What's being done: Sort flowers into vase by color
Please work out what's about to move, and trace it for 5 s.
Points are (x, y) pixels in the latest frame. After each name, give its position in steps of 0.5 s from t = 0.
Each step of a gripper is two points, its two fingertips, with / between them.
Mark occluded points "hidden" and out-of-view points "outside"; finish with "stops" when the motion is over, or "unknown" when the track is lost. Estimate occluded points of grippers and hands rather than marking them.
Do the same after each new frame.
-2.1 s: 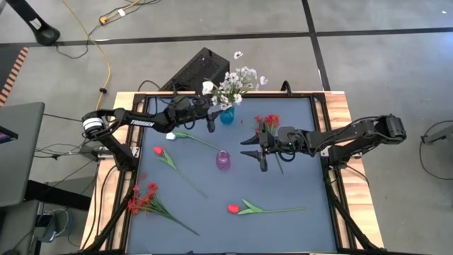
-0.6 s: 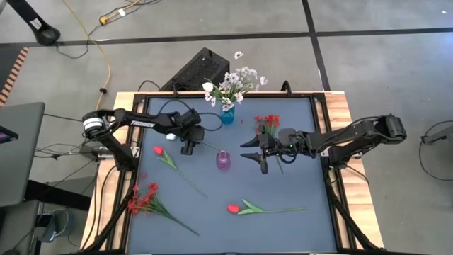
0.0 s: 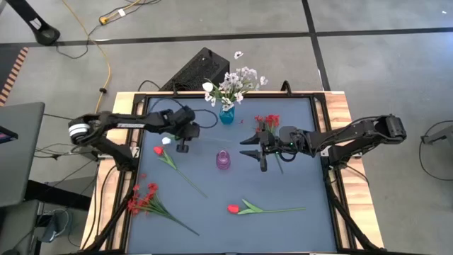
white tulip: (190, 138) (200, 132) (210, 145) (215, 154) (216, 154) (216, 158) (217, 162) (221, 150) (221, 144) (218, 143) (219, 139)
robot's left gripper: (196, 136)/(196, 136) (206, 132)/(206, 132) (214, 143)/(214, 143) (218, 153)/(218, 153) (218, 153)/(218, 153) (218, 150)/(218, 151) (217, 137)/(216, 141) (224, 142)/(223, 146) (224, 145)/(223, 149) (224, 143)/(222, 149) (224, 139)/(224, 140)
robot's right gripper: (240, 152)/(241, 144) (240, 157)/(239, 148) (240, 156)/(239, 149) (230, 152)/(228, 146) (226, 146)/(225, 142) (225, 148)/(225, 148) (230, 158)/(230, 158) (228, 146)/(228, 145) (222, 146)/(222, 145) stops

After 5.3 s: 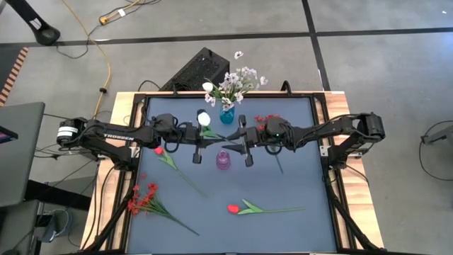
white tulip: (219, 136) (224, 128) (224, 129) (231, 127) (238, 125) (246, 118) (255, 106) (256, 98) (250, 96) (247, 95) (243, 94)
robot's left gripper: (224, 138)/(224, 138) (226, 134)/(226, 134) (224, 136)/(224, 136) (224, 136)/(224, 136) (223, 133)/(222, 138) (221, 126)/(220, 133) (210, 119)/(211, 126) stops
robot's right gripper: (222, 146)/(222, 140) (222, 145)/(221, 134) (221, 144)/(220, 134) (221, 141)/(220, 137) (223, 136)/(223, 136) (255, 113)/(255, 112) (243, 106)/(244, 106) (243, 99)/(243, 99) (240, 98)/(240, 97) (237, 96)/(237, 96) (233, 97)/(233, 96)

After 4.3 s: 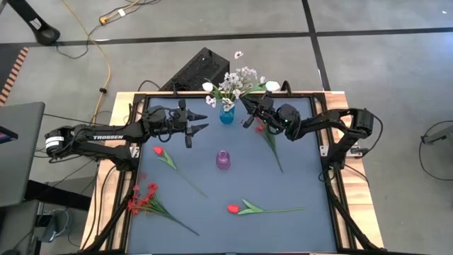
white tulip: (248, 95) (245, 95) (241, 94) (239, 95) (238, 97) (232, 101) (232, 103) (233, 110) stops
robot's left gripper: (207, 118)/(208, 124) (207, 119)/(208, 125) (207, 119)/(208, 125) (207, 119)/(208, 125) (207, 119)/(208, 125) (207, 120)/(208, 126) (207, 119)/(208, 126) (207, 119)/(208, 125) (207, 119)/(208, 126) (206, 123)/(207, 129) (204, 133)/(205, 139)
robot's right gripper: (240, 96)/(240, 96) (234, 96)/(234, 96) (234, 97)/(234, 97) (234, 99)/(234, 98) (232, 100)/(233, 99) (225, 107)/(225, 106) (227, 108)/(228, 106) (230, 110)/(234, 106) (241, 116)/(244, 111) (261, 136)/(264, 132) (274, 151)/(278, 146)

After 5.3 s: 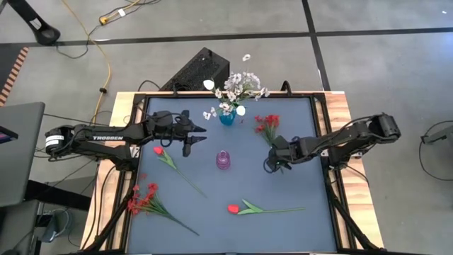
bunch of small red flowers: (269, 136) (267, 136) (260, 137) (262, 133) (262, 133) (262, 133) (271, 123) (285, 107) (300, 90) (279, 103) (243, 123)
robot's left gripper: (206, 132)/(207, 138) (201, 133)/(201, 138) (201, 134)/(201, 139) (201, 135)/(201, 140) (201, 134)/(201, 139) (201, 135)/(201, 140) (201, 134)/(201, 140) (201, 134)/(201, 140) (201, 134)/(201, 140) (201, 135)/(201, 141) (202, 144)/(201, 151)
robot's right gripper: (276, 154)/(280, 151) (275, 157)/(280, 153) (273, 151)/(273, 151) (287, 130)/(287, 130) (276, 139)/(280, 137) (268, 145)/(277, 140) (271, 144)/(275, 141) (288, 125)/(289, 125) (302, 103)/(303, 102) (274, 112)/(275, 112) (244, 132)/(244, 131)

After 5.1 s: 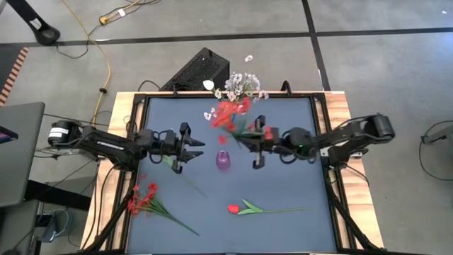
bunch of small red flowers: (236, 126) (212, 137) (212, 136) (210, 135) (206, 134) (203, 132) (201, 131) (204, 131) (212, 134) (215, 138) (219, 142)
robot's left gripper: (205, 145)/(204, 152) (222, 148)/(220, 160) (222, 147)/(220, 160) (221, 147)/(221, 153) (221, 150)/(221, 151) (215, 145)/(215, 145) (214, 145)/(214, 145) (218, 146)/(218, 147) (219, 148)/(219, 148) (219, 148)/(219, 149) (221, 148)/(221, 153)
robot's right gripper: (236, 136)/(236, 135) (215, 145)/(215, 144) (215, 143)/(215, 142) (215, 143)/(215, 142) (215, 145)/(215, 143) (225, 152)/(226, 142) (230, 158)/(231, 146) stops

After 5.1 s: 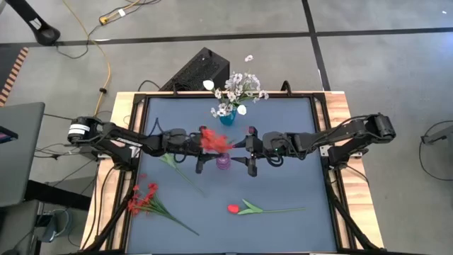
red tulip: (261, 209) (261, 209) (261, 209) (261, 209) (261, 209) (261, 209) (258, 206) (253, 203) (246, 187) (238, 164) (236, 154)
robot's left gripper: (222, 149)/(222, 155) (220, 152)/(219, 159) (204, 148)/(202, 156) (188, 146)/(187, 154) (190, 155)/(189, 163) (190, 155)/(189, 163) (190, 155)/(189, 163) (190, 155)/(189, 163) (191, 154)/(189, 162) (191, 148)/(191, 157) (195, 151)/(194, 159)
robot's right gripper: (231, 158)/(232, 147) (235, 159)/(236, 149) (243, 172)/(244, 161) (249, 192)/(248, 180) (259, 214)/(257, 202) (267, 221)/(267, 210) (269, 216)/(269, 212) (263, 212)/(263, 212) (247, 188)/(247, 188) (237, 160)/(237, 160) (229, 155)/(229, 155)

